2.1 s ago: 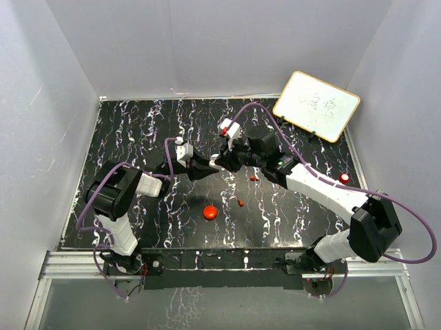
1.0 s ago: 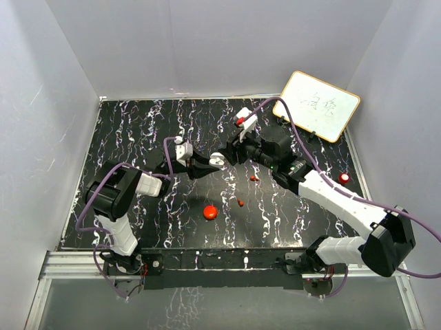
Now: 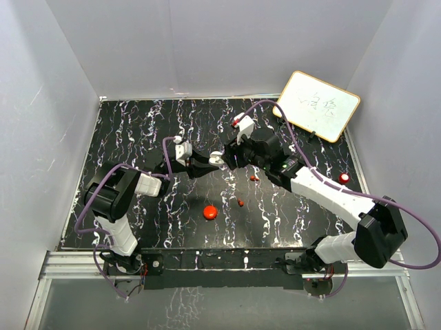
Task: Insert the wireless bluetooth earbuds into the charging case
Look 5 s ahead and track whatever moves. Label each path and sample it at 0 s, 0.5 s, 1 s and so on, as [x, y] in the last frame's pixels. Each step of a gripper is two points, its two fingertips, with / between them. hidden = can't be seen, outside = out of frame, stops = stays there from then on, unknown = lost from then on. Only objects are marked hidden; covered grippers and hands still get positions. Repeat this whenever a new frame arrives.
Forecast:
white charging case: [216, 159] [215, 157] [214, 155] [212, 152] [207, 147] stops
white earbud: [216, 161] [215, 159] [214, 156] [212, 154] [208, 149] stops
robot's left gripper: [219, 162]/[220, 167] [219, 162]/[220, 167] [219, 162]/[220, 167] [213, 155]/[215, 159] [209, 150]/[211, 154] stops
robot's right gripper: [222, 156]/[232, 149] [220, 157]/[229, 151] [218, 158]/[228, 151] [233, 143]/[247, 139] [230, 151]/[241, 146] [233, 154]/[242, 148] [231, 157]/[239, 151] [230, 157]/[238, 152] [231, 156]/[235, 153] [232, 154]/[234, 153] [234, 133]/[237, 131]

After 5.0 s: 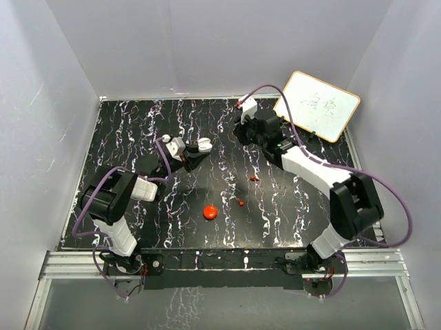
robot's right gripper: [233, 132]/[236, 130] [214, 137]/[217, 135] [211, 133]/[214, 131] [209, 136]/[212, 134] [209, 132]/[212, 131] [208, 132]/[211, 130] [208, 132]/[211, 130] [209, 133]/[211, 131] stops

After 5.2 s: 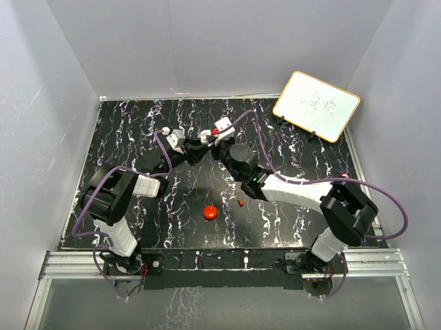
white charging case: [205, 137] [206, 137] [207, 138] [207, 138] [207, 138] [207, 139] [207, 140] [205, 140] [192, 138] [189, 138] [188, 138]
white earbud: [205, 139] [206, 139] [206, 140] [206, 140] [206, 140] [206, 141] [207, 142] [205, 142] [192, 140] [190, 140] [188, 140]
robot's left gripper: [210, 140]/[213, 144] [211, 141]/[213, 144] [211, 141]/[214, 145] [211, 142]/[214, 145] [211, 142]/[214, 146] [211, 143]/[214, 146] [211, 142]/[214, 146] [208, 145]/[210, 148] [195, 140]/[198, 143] [192, 140]/[195, 143] [191, 140]/[194, 143]
robot's right gripper: [207, 135]/[210, 134] [207, 135]/[210, 134] [208, 136]/[211, 134] [208, 136]/[211, 134] [208, 136]/[211, 135] [207, 137]/[210, 135] [210, 135]/[213, 134] [216, 129]/[219, 128] [223, 158]/[226, 156] [228, 174]/[230, 173] [225, 177]/[231, 173]

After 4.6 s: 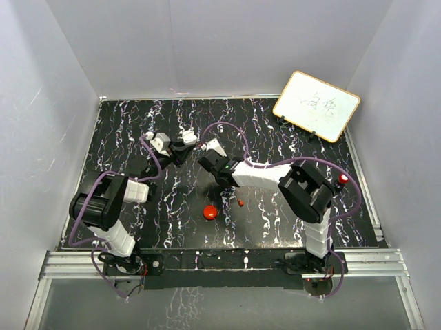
white charging case: [189, 138] [187, 138] [187, 138] [187, 138] [187, 138] [187, 138] [189, 136] [191, 135] [194, 134] [199, 137] [204, 140]
white earbud: [189, 140] [188, 140] [188, 140] [187, 140] [187, 140] [187, 140] [189, 139] [191, 137] [194, 137] [199, 139] [203, 142]
white earbud: hidden hidden [230, 179] hidden hidden hidden hidden hidden [224, 131] [217, 136] [210, 141]
robot's left gripper: [192, 140]/[195, 143] [190, 140]/[194, 143] [190, 140]/[193, 143] [190, 140]/[193, 143] [190, 140]/[193, 143] [190, 140]/[193, 143] [190, 140]/[193, 143] [190, 140]/[193, 143] [198, 138]/[201, 141] [208, 143]/[210, 147] [208, 143]/[211, 148]
robot's right gripper: [228, 175]/[231, 173] [224, 177]/[231, 173] [229, 167]/[235, 164] [226, 171]/[231, 169] [227, 177]/[231, 174] [228, 177]/[231, 174] [228, 176]/[230, 174] [229, 168]/[230, 168] [223, 133]/[224, 132] [213, 140]/[214, 139] [210, 140]/[211, 139]

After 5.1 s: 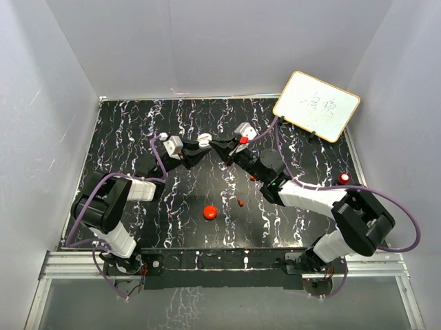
robot's right gripper: [210, 140]/[211, 140] [208, 141]/[209, 141] [207, 140]/[208, 139] [207, 140]/[208, 139] [206, 139]/[207, 139] [205, 137]/[206, 136] [206, 136]/[207, 135] [206, 137]/[208, 135] [208, 135]/[212, 133] [213, 133]/[220, 129] [209, 114]/[221, 109]

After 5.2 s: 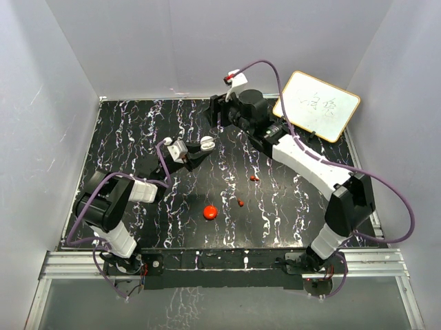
white charging case: [207, 143] [207, 144] [208, 145] [209, 146] [207, 146] [207, 139] [214, 143] [210, 148] [209, 150] stops
robot's left gripper: [210, 146]/[212, 150] [210, 146]/[213, 151] [211, 148]/[213, 153] [210, 147]/[213, 151] [209, 146]/[212, 150] [208, 139]/[211, 143] [214, 147]/[217, 149] [211, 154]/[213, 154] [208, 157]/[211, 157] [201, 155]/[210, 155] [176, 154]/[195, 152]
robot's right gripper: [204, 113]/[218, 107] [203, 130]/[217, 124] [204, 136]/[217, 131] [205, 136]/[219, 131] [208, 140]/[221, 134] [221, 140]/[237, 136] [237, 132]/[253, 131] [246, 136]/[261, 135] [246, 136]/[261, 135] [245, 137]/[260, 136] [243, 145]/[262, 143]

